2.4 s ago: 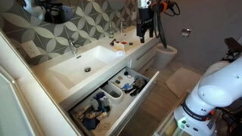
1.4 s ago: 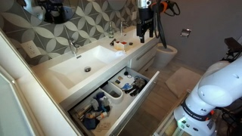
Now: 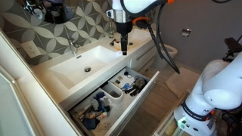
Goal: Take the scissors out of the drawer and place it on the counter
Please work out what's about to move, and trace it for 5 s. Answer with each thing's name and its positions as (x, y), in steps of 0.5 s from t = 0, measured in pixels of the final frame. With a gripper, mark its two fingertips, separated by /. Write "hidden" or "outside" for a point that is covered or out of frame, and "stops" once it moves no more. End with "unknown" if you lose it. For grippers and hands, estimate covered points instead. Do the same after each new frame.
gripper: (125, 45)/(125, 54) (122, 55)/(126, 63) (123, 62)/(129, 69) (123, 62)/(129, 69) (123, 67)/(129, 73) (125, 74)/(130, 80) (125, 78)/(129, 84) (124, 78)/(128, 84) (124, 79)/(128, 86) (127, 83)/(129, 90) (127, 82)/(129, 89)

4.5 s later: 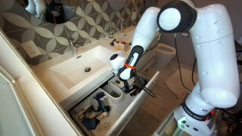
blue-handled scissors: (126, 87) (126, 87) (126, 87) (126, 87) (126, 87) (126, 87) (126, 87) (126, 87) (127, 84) (131, 78) (135, 72)
gripper: (127, 83)/(129, 90) (127, 82)/(129, 89) (125, 81)/(128, 89) (125, 82)/(128, 89) (125, 82)/(127, 89) (124, 83)/(127, 89) (125, 84)/(126, 88) (125, 85)/(126, 86) (128, 88)/(129, 89) (134, 83)/(135, 84) (135, 72)/(136, 73)

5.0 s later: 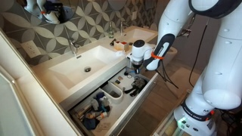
blue-handled scissors: (135, 72) (140, 65) (146, 58) (152, 50) (152, 45) (148, 40) (141, 39) (135, 43) (133, 46) stops
gripper: (135, 72)/(136, 73) (137, 69)/(137, 70) (144, 63)/(144, 64) (153, 50)/(152, 51) (153, 49)/(153, 50) (150, 41)/(149, 42) (142, 39)/(142, 40) (136, 44)/(135, 45) (134, 47)/(134, 48) stops

